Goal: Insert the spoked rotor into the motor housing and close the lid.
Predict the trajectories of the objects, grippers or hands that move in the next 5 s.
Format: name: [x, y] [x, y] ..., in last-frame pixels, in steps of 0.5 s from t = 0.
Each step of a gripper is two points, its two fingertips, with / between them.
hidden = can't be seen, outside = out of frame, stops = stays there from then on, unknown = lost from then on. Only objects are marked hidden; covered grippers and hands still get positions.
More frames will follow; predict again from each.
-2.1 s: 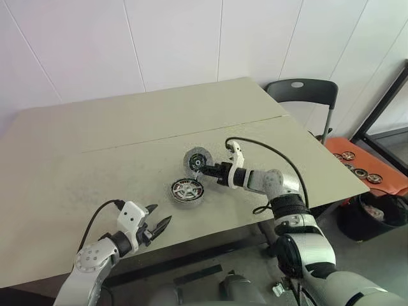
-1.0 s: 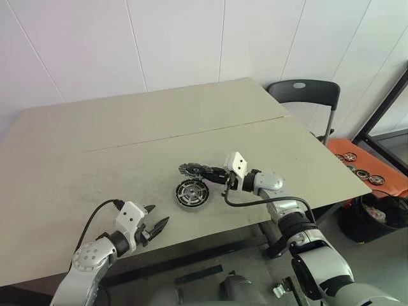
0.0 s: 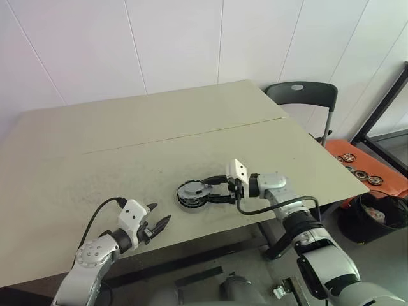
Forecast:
right gripper: [200, 181]/[198, 199] [200, 184]/[199, 199] [189, 179]/[187, 196] [188, 180]/[187, 205] [190, 183]/[187, 205] [185, 180]/[182, 198] stops

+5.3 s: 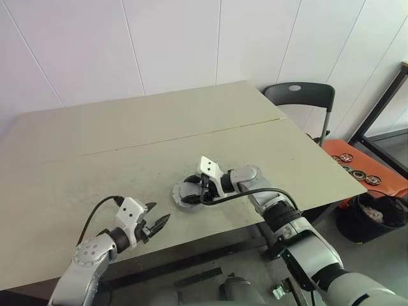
grey round motor lid: [189, 193] [189, 194] [193, 192] [191, 193] [190, 193] [192, 196] [196, 196] [195, 196] [190, 196] [188, 196] [179, 183]
round metal motor housing: [189, 196] [189, 196] [193, 194] [191, 195] [190, 196] [192, 200] [196, 199] [195, 199] [190, 199] [188, 199] [179, 187]
left gripper: [157, 203]/[170, 214] [158, 201]/[172, 212] [164, 185]/[178, 195] [176, 187]/[185, 189] [185, 192]/[191, 189] [186, 194]/[191, 189] [187, 199]/[193, 194] [186, 200]/[193, 195] [181, 201]/[186, 195] [178, 200]/[183, 193] [166, 186]/[171, 178]
right gripper: [184, 181]/[181, 200] [183, 180]/[181, 200] [188, 180]/[185, 198] [187, 181]/[184, 199] [186, 182]/[182, 200] [190, 184]/[186, 202] [201, 178]/[193, 191] [200, 190]/[196, 192] [192, 193]/[188, 189] [190, 194]/[188, 188] [185, 184]/[183, 175]

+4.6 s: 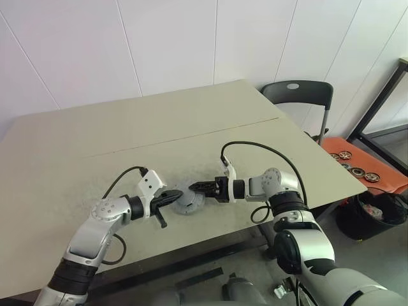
grey round motor lid: [188, 196] [177, 180] [178, 162] [177, 163] [176, 165] [174, 167] [173, 168] [142, 172] [94, 180] [82, 186] [73, 194]
round metal motor housing: [188, 199] [177, 184] [178, 165] [178, 166] [176, 168] [175, 169] [173, 170] [142, 174] [94, 182] [83, 189] [75, 196]
left gripper: [178, 200]/[183, 193] [163, 183]/[168, 174] [158, 182]/[161, 173] [162, 177]/[163, 166] [166, 175]/[167, 165] [170, 173]/[171, 163] [172, 171]/[174, 161] [142, 173]/[141, 163] [94, 181]/[92, 172] [82, 186]/[79, 175] [70, 199]/[66, 182]
right gripper: [191, 194]/[188, 187] [184, 181]/[182, 171] [186, 166]/[184, 156] [185, 166]/[184, 156] [184, 167]/[182, 156] [183, 168]/[179, 155] [186, 166]/[180, 151] stops

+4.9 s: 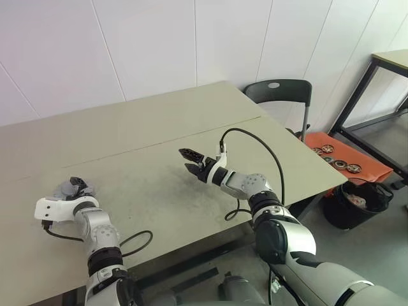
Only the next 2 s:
left gripper: [74, 194]/[71, 178] [54, 220]/[49, 197] [62, 216]/[66, 199] [103, 184]/[124, 185] [125, 171]/[152, 180]
right gripper: [184, 164]/[178, 150] [185, 166]/[178, 151] [187, 164]/[179, 156] [196, 156]/[185, 164] [198, 150]/[186, 166]

